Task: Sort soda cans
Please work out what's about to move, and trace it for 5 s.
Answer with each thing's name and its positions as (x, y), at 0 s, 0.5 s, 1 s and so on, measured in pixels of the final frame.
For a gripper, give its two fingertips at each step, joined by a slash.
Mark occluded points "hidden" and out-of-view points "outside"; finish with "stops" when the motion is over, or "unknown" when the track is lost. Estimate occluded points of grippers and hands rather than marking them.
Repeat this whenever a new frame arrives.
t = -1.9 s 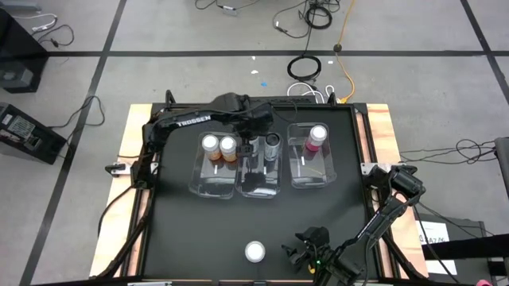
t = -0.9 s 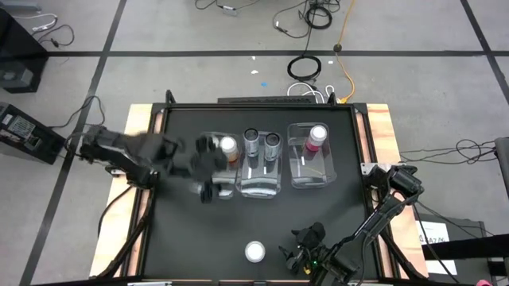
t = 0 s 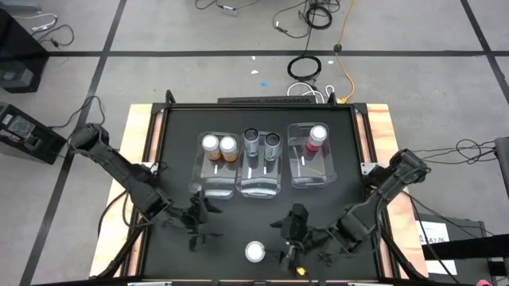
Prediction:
left gripper: (223, 211)/(223, 234) (206, 200)/(203, 223) (206, 181)/(204, 202) (205, 164)/(203, 184) (199, 160)/(198, 179) stops
right gripper: (270, 225)/(265, 250) (243, 227)/(241, 247) (241, 226)/(238, 245) (240, 225)/(237, 244) (241, 223)/(240, 245) (245, 219)/(246, 243) (248, 217)/(249, 243) (249, 228)/(253, 251) (247, 235)/(253, 256) (244, 239)/(251, 258) (242, 239)/(247, 258)

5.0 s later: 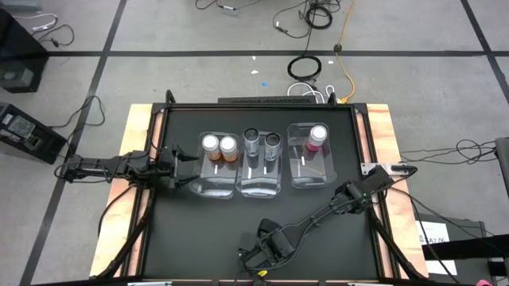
pink bottle with white cap: hidden hidden hidden hidden (274, 186) hidden hidden (298, 141) stops
right gripper: (242, 239)/(247, 258) (242, 239)/(247, 256) (242, 238)/(247, 254) (248, 226)/(252, 242) (264, 190)/(267, 206) (279, 165)/(280, 182) (291, 148)/(291, 164) (294, 134)/(293, 152) stops

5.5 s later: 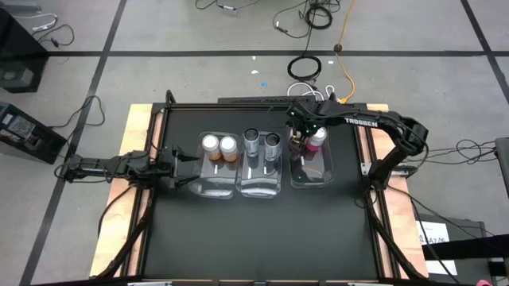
right gripper: (295, 130)/(292, 152) (304, 133)/(302, 153) (313, 135)/(312, 155) (318, 141)/(318, 159) (310, 156)/(308, 175) (309, 162)/(308, 180) (314, 159)/(314, 177) (318, 156)/(318, 175) stops

